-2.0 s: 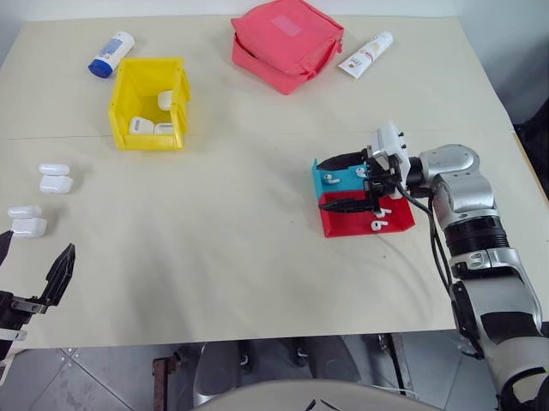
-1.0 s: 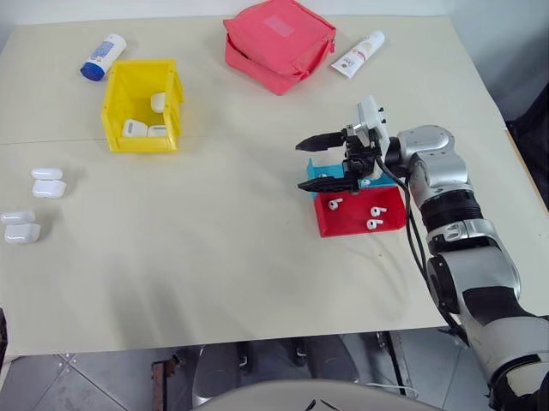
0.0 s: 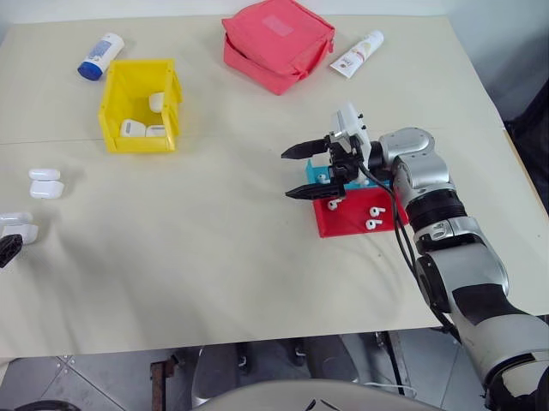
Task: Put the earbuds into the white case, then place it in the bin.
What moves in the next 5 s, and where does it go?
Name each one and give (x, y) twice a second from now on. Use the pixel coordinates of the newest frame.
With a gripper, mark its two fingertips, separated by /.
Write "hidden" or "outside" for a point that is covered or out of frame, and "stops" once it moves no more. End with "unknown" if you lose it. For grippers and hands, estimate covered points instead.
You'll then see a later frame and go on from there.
white earbud charging case: (18, 229) (16, 229) (18, 228) (21, 227) (88, 202) (184, 192) (280, 182) (290, 211) (282, 217) (288, 223) (288, 223)
white earbud: (373, 223) (372, 223) (371, 223) (370, 222) (371, 223) hidden hidden (383, 227) stops
left gripper: (0, 224)/(21, 236) (0, 221)/(33, 224) (1, 225)/(40, 226) (3, 229)/(46, 228) (75, 201)/(114, 209) (174, 184)/(205, 205) (274, 167)/(296, 201) (287, 193)/(305, 230) (284, 198)/(298, 236) (292, 204)/(303, 244) (292, 204)/(303, 243)
right gripper: (281, 156)/(285, 193) (282, 155)/(287, 193) (283, 155)/(287, 193) (284, 155)/(288, 193) (296, 159)/(298, 198) (326, 169)/(324, 209) (357, 180)/(350, 221) (359, 164)/(340, 205) (383, 174)/(366, 213) (410, 208)/(399, 245) (407, 212)/(402, 239)

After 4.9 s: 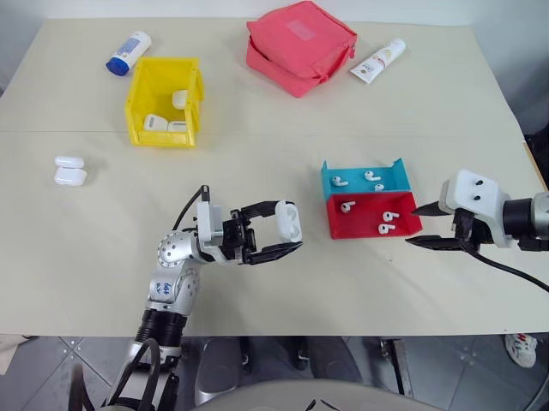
white earbud charging case: (288, 223) (287, 223) (286, 224) (286, 224) (286, 226) (285, 229) (284, 233) (284, 233) (283, 226) (281, 229) (280, 231)
white earbud: (386, 229) (387, 229) (387, 229) (387, 229) (384, 227) (372, 219) (360, 210) (331, 203) (288, 212) (283, 213) (278, 214)
left gripper: (293, 204)/(303, 243) (290, 205)/(302, 244) (288, 205)/(302, 244) (288, 205)/(302, 244) (289, 207)/(302, 246) (288, 210)/(301, 249) (287, 214)/(299, 253) (288, 214)/(297, 255) (285, 206)/(296, 249) (284, 209)/(296, 252) (284, 212)/(296, 255)
right gripper: (411, 213)/(405, 240) (391, 205)/(389, 235) (386, 209)/(386, 238) (381, 213)/(384, 241) (381, 216)/(382, 243) (370, 209)/(369, 232) (358, 202)/(357, 221) (328, 195)/(326, 211) (284, 204)/(281, 220) (280, 205)/(277, 221) (275, 205)/(272, 223)

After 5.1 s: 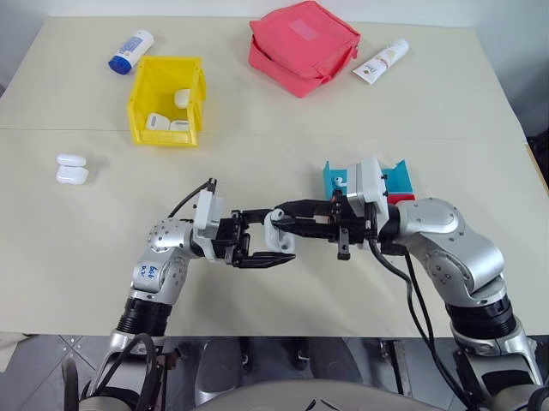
white earbud charging case: (280, 232) (280, 224) (281, 216) (279, 213) (276, 221) (273, 229) (272, 227) (270, 225) (266, 219) (262, 211) (262, 203)
white earbud: (278, 215) (285, 210) (292, 206) (293, 203) (287, 210) (281, 216) (280, 216) (276, 215) (272, 210) (266, 203) (267, 195)
left gripper: (284, 212)/(296, 256) (286, 205)/(296, 248) (288, 199)/(297, 240) (286, 195)/(294, 237) (281, 201)/(290, 245) (276, 208)/(286, 253) (277, 208)/(285, 251) (277, 207)/(284, 249) (276, 202)/(281, 243) (270, 195)/(277, 233) (272, 187)/(278, 225)
right gripper: (275, 206)/(272, 223) (283, 202)/(281, 218) (291, 197)/(290, 212) (293, 195)/(292, 209) (285, 201)/(286, 216) (278, 208)/(280, 223) (275, 207)/(278, 227) (271, 204)/(274, 230) (290, 197)/(291, 225) (384, 195)/(376, 218) (436, 193)/(422, 212)

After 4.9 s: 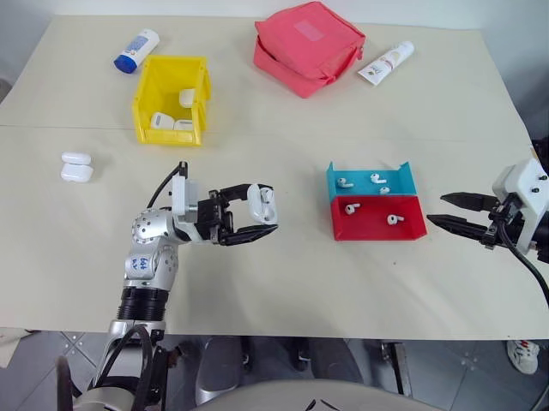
white earbud charging case: (262, 204) (262, 201) (263, 203) (267, 208) (270, 213) (271, 214) (270, 214) (269, 214) (269, 211) (273, 211) (276, 214)
white earbud: (267, 195) (267, 192) (267, 194) (270, 199) (274, 203) (274, 204) (273, 204) (272, 204) (272, 202) (277, 201) (282, 203)
white earbud: (377, 179) (377, 178) (375, 177) (374, 177) (373, 176) hidden hidden hidden (316, 193) (296, 203) (281, 217)
left gripper: (272, 187)/(278, 226) (272, 184)/(279, 223) (271, 186)/(280, 224) (275, 190)/(284, 229) (278, 194)/(288, 234) (278, 195)/(288, 235) (277, 195)/(288, 234) (276, 195)/(287, 234) (277, 193)/(285, 233) (282, 193)/(288, 234) (288, 196)/(292, 237)
right gripper: (440, 198)/(426, 217) (418, 171)/(405, 193) (371, 150)/(353, 184) (369, 155)/(358, 184) (367, 159)/(363, 183) (367, 163)/(364, 181) (367, 169)/(364, 180) (356, 173)/(353, 181) (325, 183)/(323, 195) (294, 196)/(290, 211) (279, 210)/(276, 226)

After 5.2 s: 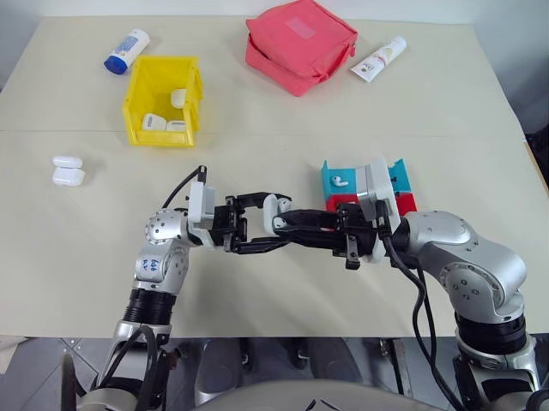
white earbud charging case: (277, 215) (278, 218) (275, 221) (279, 229) (278, 223) (271, 213) (269, 197) (278, 194) (273, 193) (253, 167) (208, 113)
white earbud: (284, 205) (285, 208) (282, 211) (285, 219) (283, 213) (275, 204) (272, 187) hidden hidden hidden hidden
white earbud: (280, 223) (280, 227) (277, 230) (282, 236) (285, 231) (278, 223) (274, 205) hidden hidden hidden hidden
left gripper: (290, 198)/(293, 239) (291, 202)/(293, 242) (289, 204)/(291, 244) (291, 214)/(293, 252) (289, 206)/(292, 246) (281, 196)/(285, 235) (275, 180)/(280, 218) (284, 178)/(288, 215) (276, 176)/(284, 214) (250, 150)/(267, 185) (198, 102)/(227, 125)
right gripper: (278, 215)/(274, 231) (280, 219)/(276, 235) (277, 221)/(274, 238) (281, 228)/(279, 245) (284, 222)/(282, 240) (290, 210)/(290, 235) (331, 184)/(329, 199) (269, 193)/(268, 198) (278, 194)/(277, 199) (315, 175)/(312, 196) (324, 164)/(318, 209)

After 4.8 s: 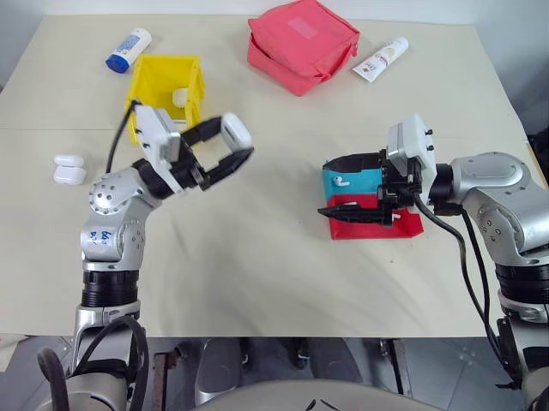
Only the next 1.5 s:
white earbud charging case: (236, 132) (166, 85) (173, 104) (173, 110)
left gripper: (228, 118)/(254, 149) (152, 77)/(186, 89) (166, 73)/(203, 101) (126, 183)/(157, 220)
right gripper: (323, 166)/(317, 211) (325, 162)/(319, 206) (331, 158)/(323, 202) (354, 174)/(352, 216)

